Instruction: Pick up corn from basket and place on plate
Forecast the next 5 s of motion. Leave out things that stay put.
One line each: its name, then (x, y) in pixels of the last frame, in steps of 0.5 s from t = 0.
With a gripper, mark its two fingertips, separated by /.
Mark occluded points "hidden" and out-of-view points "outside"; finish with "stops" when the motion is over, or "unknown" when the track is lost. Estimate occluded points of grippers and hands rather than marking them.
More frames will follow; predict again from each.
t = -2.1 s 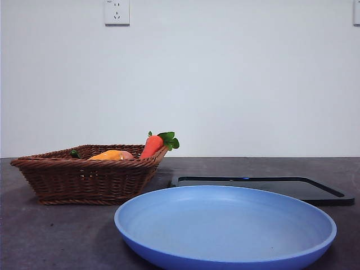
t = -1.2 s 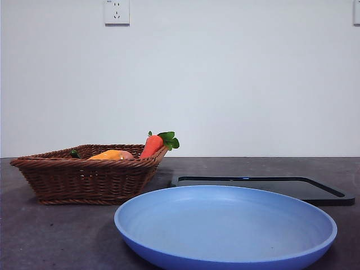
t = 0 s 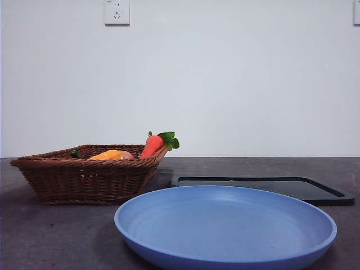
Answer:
blue plate: (226, 229) (226, 229) (226, 229) (226, 229) (230, 228) (240, 175) (246, 74) (258, 56) (261, 61) (248, 82) (195, 112)
orange-yellow corn cob: (105, 160) (105, 160) (105, 160) (105, 160) (105, 160) (105, 160) (105, 160) (105, 160) (107, 149) (127, 118) (174, 92)
left gripper: outside (4, 56)/(26, 24) (2, 60)/(31, 16) (2, 60)/(31, 16) (4, 65)/(35, 22) (28, 83)/(64, 54) (76, 120)/(112, 112) (99, 158)/(128, 159) (104, 151)/(129, 152) (127, 118)/(155, 119) (174, 94)/(207, 91)
right gripper: outside (338, 59)/(354, 75) (327, 92)/(350, 112) (288, 186)/(314, 201) (289, 206)/(299, 211) (295, 153)/(302, 157) (304, 62)/(310, 68) (319, 44)/(325, 50) (322, 48)/(328, 53) (307, 71)/(313, 75) (251, 115)/(256, 118)

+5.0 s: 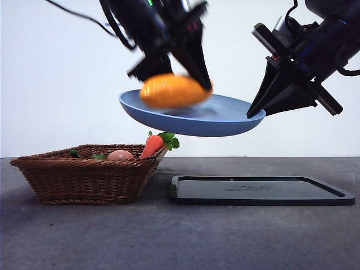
blue plate: (192, 114) (195, 124) (211, 132) (236, 145) (233, 175) stops
orange-yellow corn cob: (175, 91) (190, 111) (206, 121) (230, 136) (227, 168) stops
left gripper: (175, 93)/(209, 89) (186, 114)/(220, 110) (163, 71)/(195, 72) (126, 1)/(155, 9) outside outside outside outside outside outside outside
right gripper: (249, 116)/(254, 120) (253, 121)/(258, 124) (267, 131)/(271, 134) (288, 145)/(292, 147) (281, 175)/(285, 178) (278, 174)/(288, 180) (280, 151)/(299, 164) (300, 90)/(314, 100) (313, 44)/(317, 49) stops

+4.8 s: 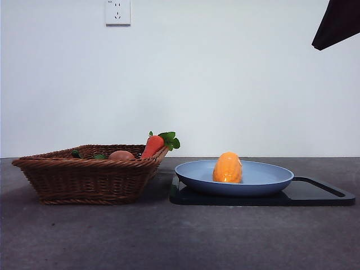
right gripper: (313, 45)/(318, 49) (313, 45)/(318, 49) (313, 45)/(318, 49) (313, 45)/(318, 49) (313, 45)/(318, 49) (313, 45)/(318, 49) (313, 45)/(318, 49) (311, 40)/(316, 45) (310, 19)/(314, 23) outside outside

